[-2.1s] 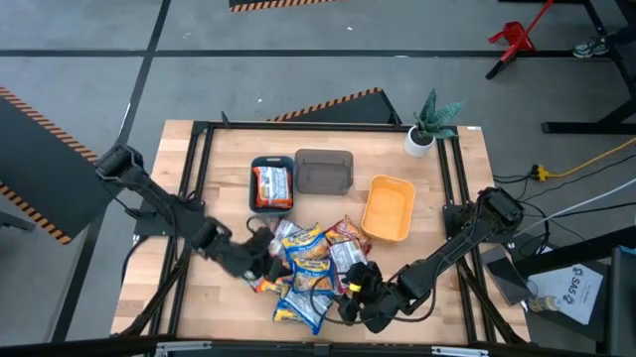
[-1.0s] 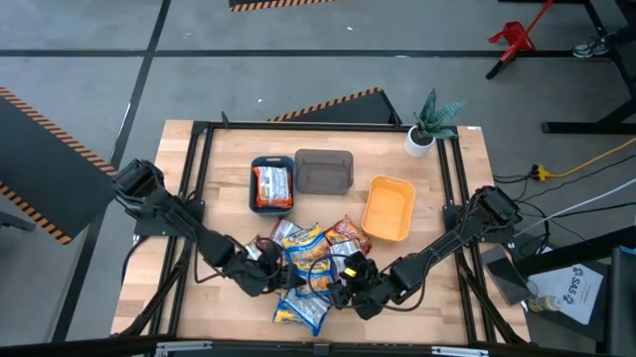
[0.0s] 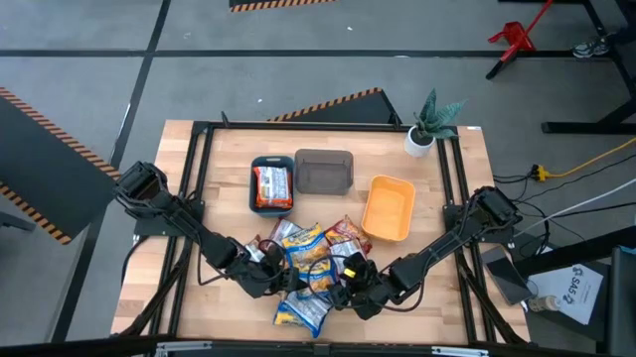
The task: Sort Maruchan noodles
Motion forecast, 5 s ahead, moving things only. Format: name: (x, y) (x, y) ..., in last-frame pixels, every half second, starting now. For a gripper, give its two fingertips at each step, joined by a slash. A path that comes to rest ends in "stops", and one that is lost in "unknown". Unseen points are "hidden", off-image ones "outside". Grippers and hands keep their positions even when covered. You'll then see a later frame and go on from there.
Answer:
blue and yellow noodle packet: (314, 274) (315, 274) (315, 271) (316, 269) (316, 267) (317, 260) (321, 232) (320, 185) (314, 167) stops
robot's left gripper: (300, 287)/(308, 287) (297, 291)/(305, 291) (295, 285)/(304, 284) (301, 278)/(310, 277) (308, 276)/(315, 275) (313, 272)/(316, 271) (320, 231)/(322, 230) (309, 170)/(312, 170) (307, 167)/(310, 167) (312, 163)/(316, 164) (310, 161)/(316, 161)
robot's right gripper: (327, 286)/(339, 277) (327, 287)/(339, 278) (323, 285)/(336, 276) (318, 284)/(329, 274) (318, 285)/(328, 274) (325, 276)/(336, 264) (351, 233)/(363, 222) (356, 213)/(370, 204) (355, 198)/(370, 190) stops

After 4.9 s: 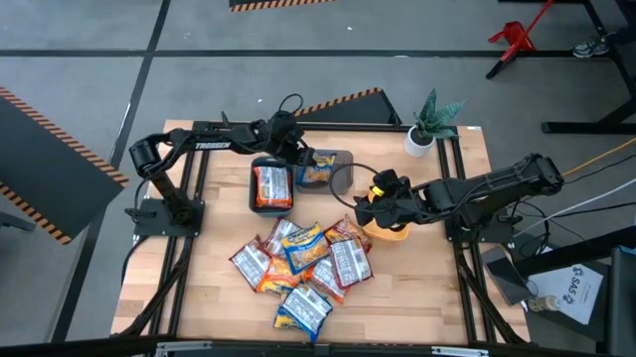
dark red packet with white label: (349, 263) (349, 263) (349, 263) (349, 263) (349, 262) (348, 257) (347, 253) (352, 250) (366, 234) (381, 215) (390, 205)
robot's left gripper: (311, 162)/(317, 163) (305, 156)/(311, 156) (302, 165)/(306, 165) (309, 212)/(311, 219) (331, 234)/(334, 242) (334, 236)/(337, 243) (333, 239)/(335, 246) (336, 240)/(338, 246) (350, 211)/(352, 216) (356, 180)/(358, 183) (357, 184)/(358, 186)
robot's right gripper: (354, 197)/(369, 188) (354, 197)/(369, 188) (354, 230)/(368, 220) (362, 276)/(368, 257) (358, 287)/(359, 269) (354, 272)/(355, 255) (352, 264)/(354, 254) (357, 258)/(357, 257) (377, 232)/(377, 232) (394, 217)/(394, 217) (389, 212)/(390, 211)

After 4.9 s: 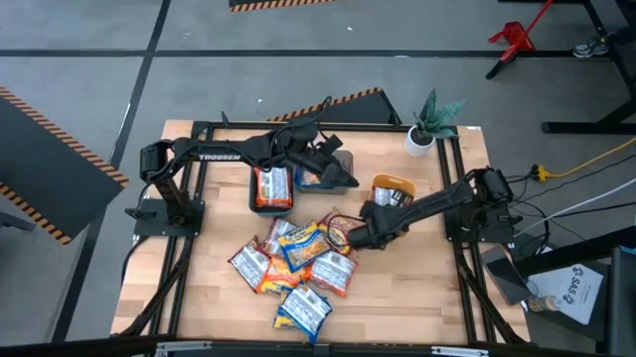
blue packet with white label: (306, 309) (306, 309) (306, 309) (306, 309) (308, 310) (311, 312) (316, 287) (322, 245) (328, 203) (330, 183) (330, 178)
blue and yellow noodle packet: (296, 311) (296, 311) (296, 311) (296, 311) (300, 316) (304, 323) stops
robot's left gripper: (357, 183)/(359, 185) (353, 192)/(353, 193) (295, 219)/(295, 226) (287, 281)/(285, 291) (297, 297)/(298, 306) (299, 303)/(301, 312) (304, 296)/(306, 304) (314, 280)/(316, 288) (298, 208)/(299, 214) (277, 161)/(278, 165) (276, 155)/(278, 159)
robot's right gripper: (391, 213)/(391, 213) (385, 211)/(392, 200) (365, 235)/(373, 220) (345, 310)/(341, 290) (335, 324)/(328, 306) (332, 320)/(325, 305) (319, 309)/(314, 293) (318, 302)/(315, 296) (314, 232)/(314, 227) (336, 160)/(339, 156) (337, 164)/(341, 160)

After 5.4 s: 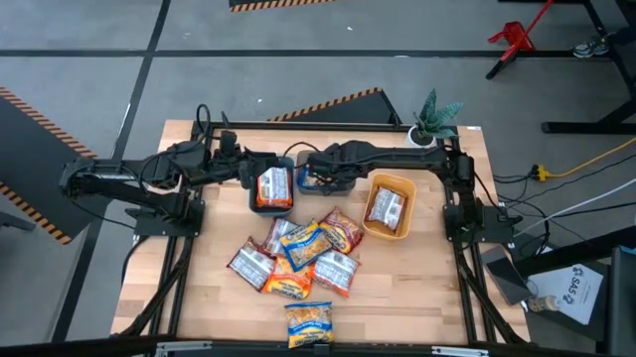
blue packet with white label: (329, 174) (335, 174) (341, 172) (343, 171) (345, 171) stops
blue and yellow noodle packet: (309, 324) (309, 324) (309, 324) (309, 324) (309, 324) (310, 324) (312, 324) (313, 323) (316, 318) (318, 310) (317, 308)
robot's left gripper: (276, 154)/(278, 158) (276, 154)/(278, 158) (276, 154)/(278, 158) (276, 154)/(278, 158) (276, 155)/(279, 160) (274, 243)/(271, 251) (281, 302)/(279, 313) (299, 329)/(298, 339) (307, 312)/(307, 321) (305, 309)/(305, 319) (306, 307)/(306, 316)
robot's right gripper: (343, 173)/(347, 170) (343, 172)/(348, 170) (346, 167)/(353, 166) (346, 165)/(354, 164) (347, 162)/(362, 159) (341, 198)/(349, 183) (341, 293)/(343, 272) (345, 331)/(347, 311) (341, 317)/(351, 303) (335, 310)/(346, 304) (323, 311)/(335, 305)

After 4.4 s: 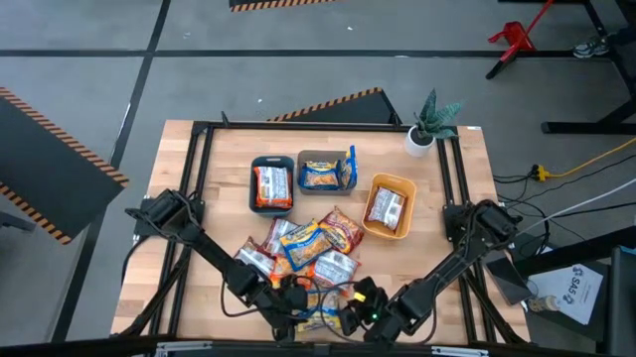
blue and yellow noodle packet: (318, 310) (317, 309) (316, 307) (314, 273) (310, 217) (315, 188) (320, 170) (319, 166) (320, 168) stops
robot's left gripper: (305, 309)/(305, 319) (306, 307)/(306, 317) (308, 306)/(308, 316) (307, 291)/(308, 301) (292, 232)/(294, 241) (285, 202)/(288, 211) (288, 185)/(292, 192) (290, 181)/(294, 188) (291, 193)/(294, 201) (288, 245)/(290, 254) (282, 240)/(285, 247)
robot's right gripper: (336, 311)/(347, 304) (326, 312)/(337, 307) (321, 310)/(329, 305) (323, 304)/(325, 302) (322, 220)/(324, 218) (333, 164)/(335, 163) (328, 165)/(331, 164) (326, 163)/(331, 161) (329, 153)/(339, 147) (342, 217)/(349, 204) (328, 252)/(328, 237)

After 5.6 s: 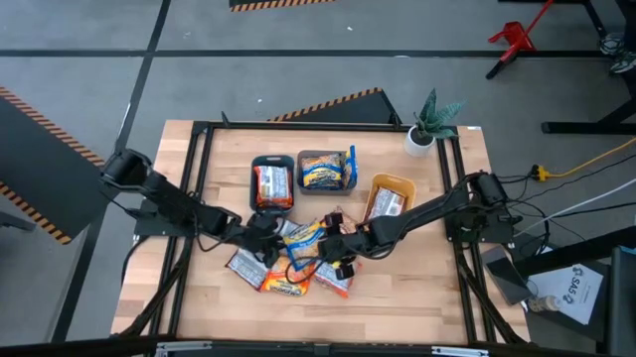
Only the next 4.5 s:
blue and yellow noodle packet: (307, 244) (310, 241) (310, 240) (311, 239) (311, 237) (307, 235) (304, 233) (307, 199) (318, 168) (320, 169)
robot's left gripper: (284, 240)/(287, 246) (287, 233)/(291, 239) (289, 234)/(293, 239) (291, 233)/(295, 238) (295, 232)/(299, 237) (300, 237)/(303, 242) (299, 229)/(300, 233) (285, 197)/(284, 200) (282, 194)/(282, 197) (282, 191)/(283, 194)
robot's right gripper: (323, 254)/(320, 240) (318, 257)/(315, 243) (317, 257)/(315, 235) (314, 259)/(312, 238) (311, 249)/(312, 229) (308, 243)/(308, 235) (305, 242)/(305, 241) (306, 202)/(306, 202) (320, 164)/(320, 163) (320, 173)/(323, 164)

